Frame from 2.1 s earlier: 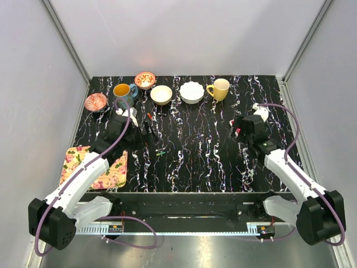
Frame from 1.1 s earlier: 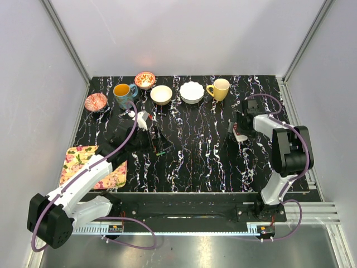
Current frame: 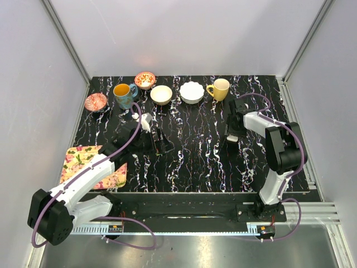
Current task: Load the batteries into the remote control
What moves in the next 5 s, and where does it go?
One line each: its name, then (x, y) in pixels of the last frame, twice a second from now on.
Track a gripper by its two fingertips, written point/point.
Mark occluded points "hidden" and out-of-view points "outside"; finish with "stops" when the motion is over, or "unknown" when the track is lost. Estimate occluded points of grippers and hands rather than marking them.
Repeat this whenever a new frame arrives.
white remote control with red keypad: (234, 130) (217, 136) (194, 146) (186, 149) (186, 149) (186, 149) (186, 149) (186, 149) (186, 149) (185, 148) (182, 141)
robot's left gripper: (159, 149)/(173, 147) (152, 146)/(167, 143) (144, 152)/(159, 144) (142, 153)/(158, 146) (148, 146)/(165, 142) (172, 140)/(189, 146) (180, 137)/(195, 144) (179, 138)/(193, 144) (178, 141)/(193, 144) (180, 142)/(190, 143) (177, 140)/(187, 141)
robot's right gripper: (228, 136)/(238, 137) (210, 138)/(220, 138) (187, 154)/(197, 154) (178, 156)/(193, 157) (190, 146)/(209, 148) (212, 152)/(230, 153) (211, 154)/(230, 154) (211, 154)/(230, 154) (211, 154)/(229, 154) (212, 155)/(230, 156) (208, 151)/(227, 151)

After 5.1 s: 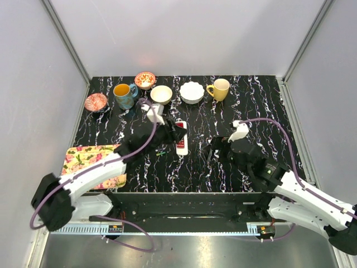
white remote control with red keypad: (181, 138) (179, 138) (181, 135) (181, 136) (183, 136) (194, 135) (197, 137) (197, 138) (197, 139) (180, 137) (168, 136)
robot's left gripper: (177, 130)/(186, 130) (172, 122)/(175, 123) (180, 126)/(180, 126) (181, 126)/(180, 126) (179, 124)/(177, 125) (180, 122)/(190, 123) (188, 133)/(200, 133) (195, 132)/(203, 132) (200, 132)/(202, 132) (175, 131)/(177, 130) (166, 126)/(167, 126)
robot's right gripper: (202, 149)/(219, 148) (188, 147)/(198, 143) (182, 147)/(189, 143) (179, 148)/(182, 145) (180, 150)/(183, 148) (192, 150)/(201, 146) (192, 151)/(202, 148) (193, 152)/(202, 148) (192, 153)/(203, 149) (190, 149)/(204, 146) (181, 149)/(189, 153)

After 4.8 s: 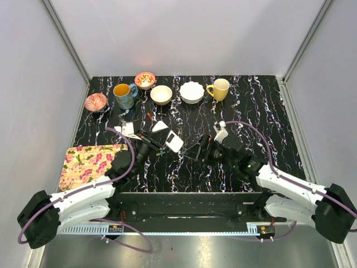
robot's right gripper: (183, 153)/(193, 157) (176, 142)/(183, 146) (175, 140)/(179, 143) (174, 140)/(179, 144) (175, 142)/(179, 144) (176, 141)/(178, 143) (176, 142)/(178, 144) (178, 144)/(179, 145) (177, 142)/(180, 145) (176, 142)/(178, 144) (176, 141)/(178, 143)

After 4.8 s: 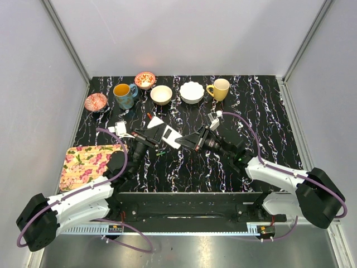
white remote control with red keypad: (165, 133) (167, 135) (170, 138) (174, 137) (180, 139) (180, 139) (180, 138) (178, 136) (160, 137) (157, 146) (157, 149)
small white battery cover: (176, 142) (177, 145) (179, 148) (181, 148) (184, 149) (184, 150) (185, 150) (187, 150) (206, 152) (211, 144) (210, 141)
robot's left gripper: (164, 123)/(165, 123) (167, 126)/(168, 126) (170, 129)/(171, 129) (175, 130)/(176, 129) (183, 132)/(184, 132) (184, 133)/(185, 132) (183, 132)/(184, 131) (179, 128)/(180, 127) (158, 125)/(159, 124) (159, 141)/(160, 140) (159, 140)/(160, 140)
robot's right gripper: (177, 142)/(177, 142) (175, 142)/(180, 147) (180, 146)/(188, 148) (189, 149)/(203, 146) (184, 155)/(199, 149) (185, 156)/(196, 151) (186, 155)/(195, 151) (188, 155)/(197, 151) (206, 150)/(215, 150) (206, 141)/(215, 141) (205, 141)/(219, 141)

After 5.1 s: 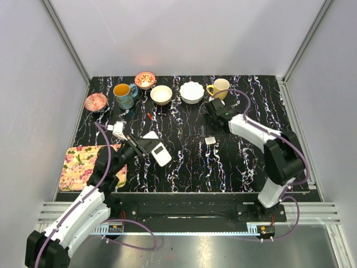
white remote control with red keypad: (157, 149) (148, 148) (141, 154) (143, 156) (143, 156) (146, 155) (149, 154) (158, 151) (159, 154) stops
robot's left gripper: (158, 140)/(159, 139) (148, 139)/(149, 139) (141, 145)/(143, 144) (143, 146)/(144, 146) (142, 146)/(144, 146) (143, 147)/(145, 147) (150, 145)/(151, 145) (159, 142)/(160, 142) (162, 144)/(162, 144) (159, 145)/(159, 146) (159, 146)/(160, 146)
robot's right gripper: (204, 136)/(218, 136) (172, 136)/(182, 133) (155, 159)/(168, 153) (156, 156)/(170, 151) (157, 153)/(169, 150) (160, 153)/(168, 150) (180, 155)/(188, 153) (189, 153)/(198, 152) (190, 154)/(198, 153) (187, 147)/(195, 148) (185, 147)/(193, 147)

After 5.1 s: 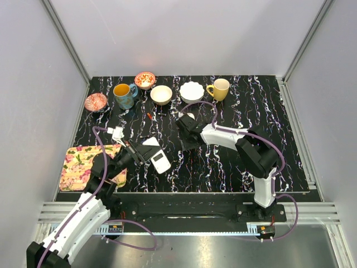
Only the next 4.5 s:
robot's right gripper: (185, 148)/(193, 147) (187, 149)/(191, 143) (185, 150)/(187, 143) (186, 155)/(187, 147) (183, 153)/(188, 140) (174, 123)/(191, 119) (184, 144)/(195, 146) (185, 146)/(192, 148) stops

